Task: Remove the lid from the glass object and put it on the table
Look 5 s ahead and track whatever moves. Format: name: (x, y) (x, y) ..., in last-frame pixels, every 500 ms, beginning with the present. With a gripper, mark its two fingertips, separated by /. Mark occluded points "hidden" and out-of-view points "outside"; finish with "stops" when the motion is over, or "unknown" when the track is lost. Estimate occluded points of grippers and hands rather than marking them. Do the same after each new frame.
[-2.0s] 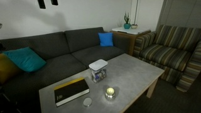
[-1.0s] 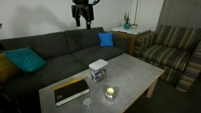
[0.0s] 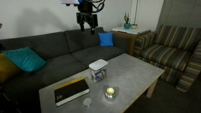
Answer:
gripper: (94, 34)/(84, 32) (99, 43)/(89, 41) (103, 48)/(93, 45) (106, 51)/(96, 48) (109, 50)/(100, 48) (102, 53)/(94, 51) (99, 61)/(96, 60) (99, 63)/(99, 63) stops

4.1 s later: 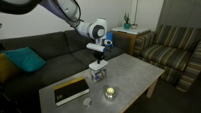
gripper: (99, 64)/(99, 63) (99, 64)/(99, 64) (100, 63)/(100, 63) (100, 62)/(100, 62) (99, 64)/(99, 64) (98, 64)/(98, 64) (97, 65)/(97, 65) (96, 65)/(96, 65) (96, 63)/(96, 63) (96, 63)/(95, 63) (98, 63)/(93, 61)

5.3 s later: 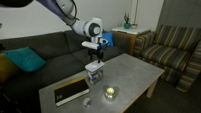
white rectangular lid: (95, 67) (95, 67) (95, 67) (95, 67) (95, 67) (95, 66) (94, 66) (94, 65) (94, 62) (94, 64) (94, 72)
gripper: (99, 63)/(92, 60) (99, 65)/(91, 62) (98, 67)/(91, 64) (100, 66)/(93, 63) (99, 65)/(93, 62) (98, 65)/(93, 62) (98, 65)/(94, 63) (98, 64)/(94, 63) (98, 61)/(94, 59) (98, 61)/(94, 59) (98, 70)/(94, 68)

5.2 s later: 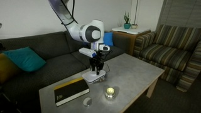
white rectangular lid: (94, 76) (94, 79) (96, 80) (97, 85) (98, 91) (100, 87) (101, 89) (104, 90) (105, 88) (105, 89) (105, 90)
silver candle jar: (110, 94) (110, 94) (110, 94) (110, 94) (110, 94) (110, 94) (110, 94) (112, 94) (113, 93) (116, 94) (117, 94)
gripper: (98, 74)/(94, 72) (98, 77)/(94, 74) (100, 73)/(96, 70) (101, 83)/(97, 79) (103, 91)/(99, 86) (103, 84)/(99, 81) (104, 87)/(100, 83) (108, 89)/(104, 85) (108, 87)/(105, 83) (109, 87)/(104, 81) (112, 87)/(105, 81)

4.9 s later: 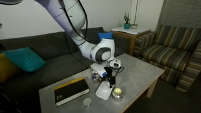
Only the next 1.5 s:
gripper: (111, 87)/(104, 81) (115, 84)/(108, 78) (115, 76)/(108, 71) (114, 73)/(107, 67)

